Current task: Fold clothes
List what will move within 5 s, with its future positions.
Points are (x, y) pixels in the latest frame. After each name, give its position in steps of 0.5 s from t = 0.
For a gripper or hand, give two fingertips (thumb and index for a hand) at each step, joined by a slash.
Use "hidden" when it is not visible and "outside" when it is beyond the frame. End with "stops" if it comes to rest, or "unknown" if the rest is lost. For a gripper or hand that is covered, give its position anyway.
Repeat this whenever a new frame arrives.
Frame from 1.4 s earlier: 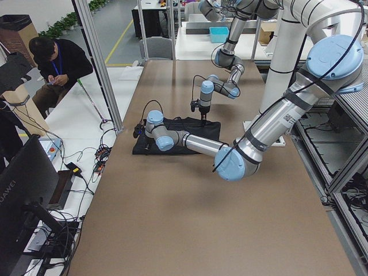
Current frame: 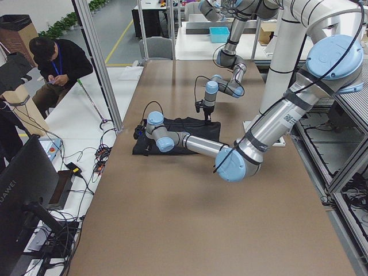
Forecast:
right gripper: (206, 125)/(209, 125) (207, 123)/(210, 123) (208, 121)/(210, 120) (207, 119)/(209, 119) (198, 120)/(200, 120) (188, 122)/(190, 122) (184, 120)/(186, 120) (180, 117)/(182, 117) (175, 115)/(177, 114) (174, 119)/(176, 119) (175, 121)/(177, 121)

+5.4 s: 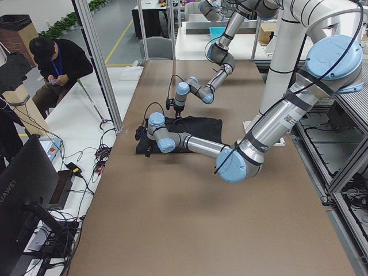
left gripper: (147, 157)/(149, 156) (147, 156)/(149, 156) (148, 156)/(150, 155) (148, 155)/(150, 155) (148, 155)/(150, 155) (148, 156)/(150, 155) (148, 156)/(151, 155) (149, 156)/(152, 155) (155, 155)/(157, 154) (177, 148)/(178, 146) (201, 146)/(203, 143)
right gripper: (176, 121)/(178, 121) (172, 118)/(175, 117) (169, 114)/(171, 113) (165, 114)/(167, 114) (163, 116)/(165, 116) (162, 120)/(165, 119) (161, 116)/(163, 116) (159, 112)/(161, 111) (162, 108)/(164, 107) (179, 106)/(181, 105) (193, 106)/(197, 105)

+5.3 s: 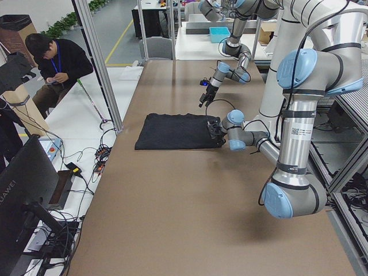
black garment: (178, 132) (178, 132) (178, 132) (178, 132) (178, 132) (178, 132) (178, 132) (179, 132) (179, 132) (182, 131) (188, 129)
left gripper: (219, 147)/(221, 143) (222, 149)/(222, 144) (224, 150)/(222, 145) (222, 150)/(220, 145) (221, 148)/(220, 145) (221, 147)/(220, 145) (220, 145)/(220, 144) (220, 144)/(219, 143) (220, 143)/(219, 142) (218, 136)/(218, 135) (216, 123)/(216, 122)
right gripper: (200, 107)/(206, 106) (200, 107)/(206, 106) (200, 106)/(206, 106) (200, 107)/(207, 106) (201, 110)/(207, 110) (203, 113)/(208, 114) (204, 116)/(208, 116) (205, 116)/(208, 116) (205, 116)/(207, 116) (208, 112)/(210, 112) (214, 104)/(216, 104)
hand on the right: (54, 77)/(51, 81) (55, 62)/(54, 62) (56, 53)/(56, 50) (56, 52)/(55, 49) (56, 52)/(55, 49) (56, 52)/(55, 49) (57, 55)/(57, 53) (63, 64)/(64, 65) (68, 74)/(70, 77) (70, 78)/(73, 83) (71, 78)/(73, 83)

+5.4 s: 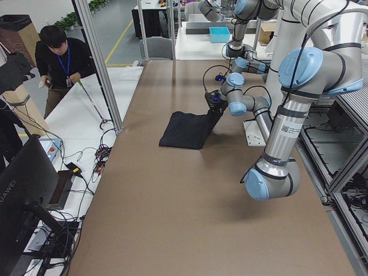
black garment: (193, 128) (186, 128) (182, 130) (178, 132) stops
green-handled reacher stick: (93, 103) (93, 103) (93, 103) (93, 103) (87, 103) (83, 102) (81, 100) (80, 97) (78, 94) (77, 91) (75, 91)
left gripper: (213, 112)/(214, 110) (185, 113)/(187, 112) (173, 118)/(175, 116) (160, 123)/(164, 121) (159, 125)/(163, 122) (160, 126)/(164, 123) (161, 126)/(165, 124) (162, 127)/(166, 124) (162, 134)/(166, 132) (160, 149)/(164, 148) (149, 181)/(153, 181)
right gripper: (219, 97)/(221, 97) (205, 97)/(207, 98) (194, 100)/(196, 101) (182, 103)/(186, 104) (182, 101)/(186, 102) (181, 100)/(186, 101) (177, 103)/(181, 104) (172, 106)/(176, 107) (172, 103)/(176, 103) (178, 91)/(181, 90) (185, 73)/(188, 72)
hand on the left: (49, 81)/(47, 85) (48, 84)/(47, 89) (63, 84)/(63, 89) (79, 84)/(79, 88) (70, 84)/(71, 89) (63, 85)/(64, 91) (62, 88)/(63, 93) (62, 90)/(62, 95) (61, 92)/(61, 97) stops
hand on the right: (71, 78)/(74, 83) (70, 79)/(72, 84) (71, 78)/(72, 83) (72, 78)/(71, 82) (70, 79)/(70, 84) (68, 81)/(68, 86) (67, 82)/(67, 88) (66, 84)/(66, 89) stops

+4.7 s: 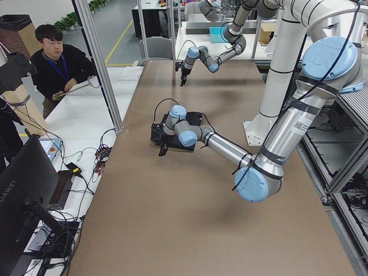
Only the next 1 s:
green-handled reacher stick: (77, 89) (73, 92) (69, 95)
left gripper: (160, 156)/(164, 155) (140, 201)/(144, 201) (123, 241)/(126, 242)
right gripper: (181, 86)/(184, 85) (188, 63)/(191, 62) (193, 43)/(197, 42)

